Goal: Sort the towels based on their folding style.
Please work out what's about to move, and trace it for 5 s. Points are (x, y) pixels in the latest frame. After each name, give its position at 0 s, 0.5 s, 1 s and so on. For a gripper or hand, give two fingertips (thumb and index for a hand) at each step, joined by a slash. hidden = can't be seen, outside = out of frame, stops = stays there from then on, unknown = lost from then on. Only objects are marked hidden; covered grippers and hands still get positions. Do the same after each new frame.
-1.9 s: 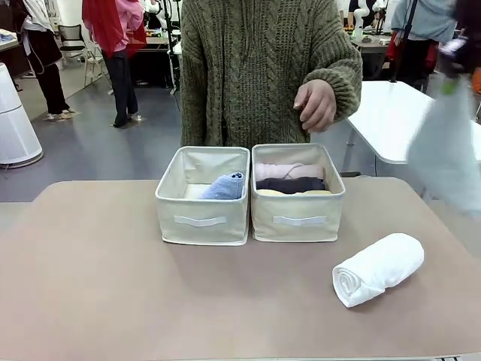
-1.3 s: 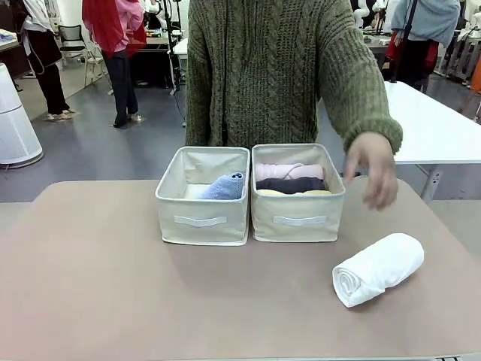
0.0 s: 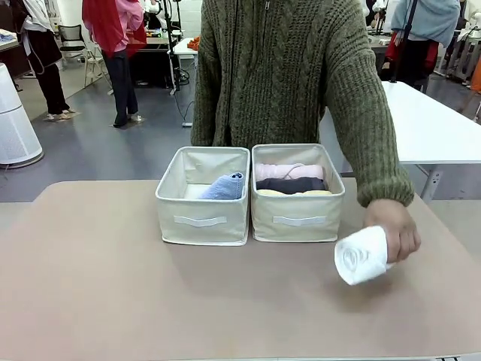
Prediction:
light green triangular folded towel: hidden hidden hidden (440, 160) (436, 158) (441, 154) (434, 151) (425, 148) (413, 144) (398, 138) (347, 132)
white rolled towel: (368, 253) (344, 225) (320, 197) (296, 168) (297, 184) (296, 195) hidden hidden hidden hidden hidden
hand on the right: (364, 235)/(390, 262) (340, 214)/(360, 235) (316, 194)/(330, 209) (292, 174)/(300, 183) (293, 184)/(297, 195) (286, 185)/(292, 199) (288, 180)/(294, 194) (294, 175)/(297, 187) (304, 169)/(308, 179) (323, 160)/(330, 168) outside
robot's right gripper: outside outside outside (439, 105)/(433, 107) (432, 104)/(426, 106) (431, 104)/(426, 107) (413, 102)/(413, 106) (409, 104)/(409, 109) (410, 104)/(410, 108) (397, 100)/(398, 104) (276, 68)/(276, 72)

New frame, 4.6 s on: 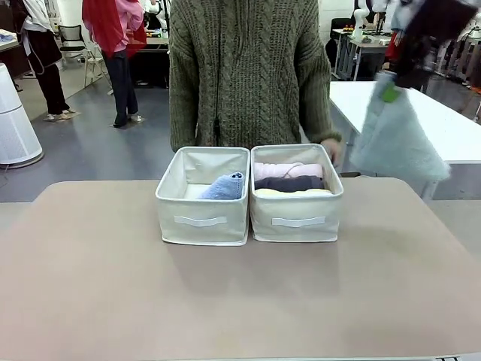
light green triangular folded towel: (395, 137) (335, 131) (274, 124) (230, 124) (210, 132) (198, 143) (201, 155) (201, 165) (201, 175) (200, 182) (198, 183)
hand on the right: (327, 158)/(334, 165) outside outside outside outside (336, 174)/(340, 182) (337, 174)/(340, 182) outside outside outside outside
robot's right gripper: (378, 93)/(378, 97) (258, 69)/(258, 73) (221, 78)/(221, 81) (219, 80)/(219, 83) (185, 93)/(185, 97) (182, 106)/(182, 109) (190, 120)/(190, 123) (191, 137)/(191, 140) (190, 150)/(190, 152) (188, 156)/(188, 158) (186, 157)/(185, 159)

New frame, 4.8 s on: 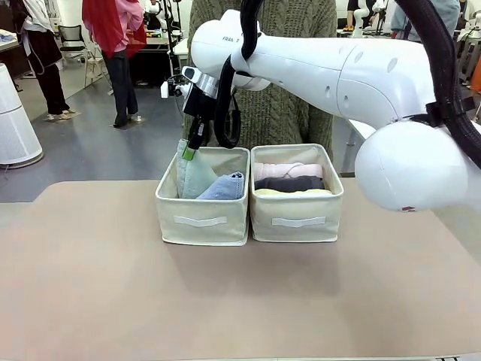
robot's right gripper: (186, 157)/(186, 159) (185, 152)/(184, 161) (184, 149)/(182, 161) (185, 146)/(183, 160) (237, 111)/(229, 123) (341, 125)/(330, 139) (374, 120)/(361, 136) stops

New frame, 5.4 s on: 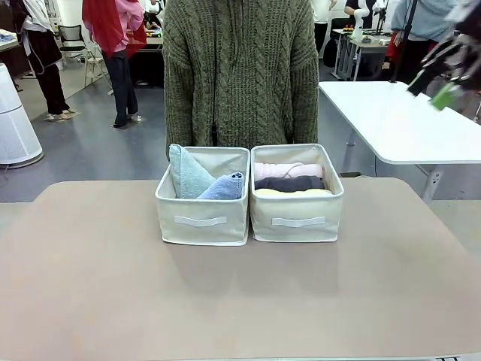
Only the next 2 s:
robot's right gripper: (412, 95)/(432, 108) (471, 80)/outside outside (479, 90)/outside (479, 90)/outside

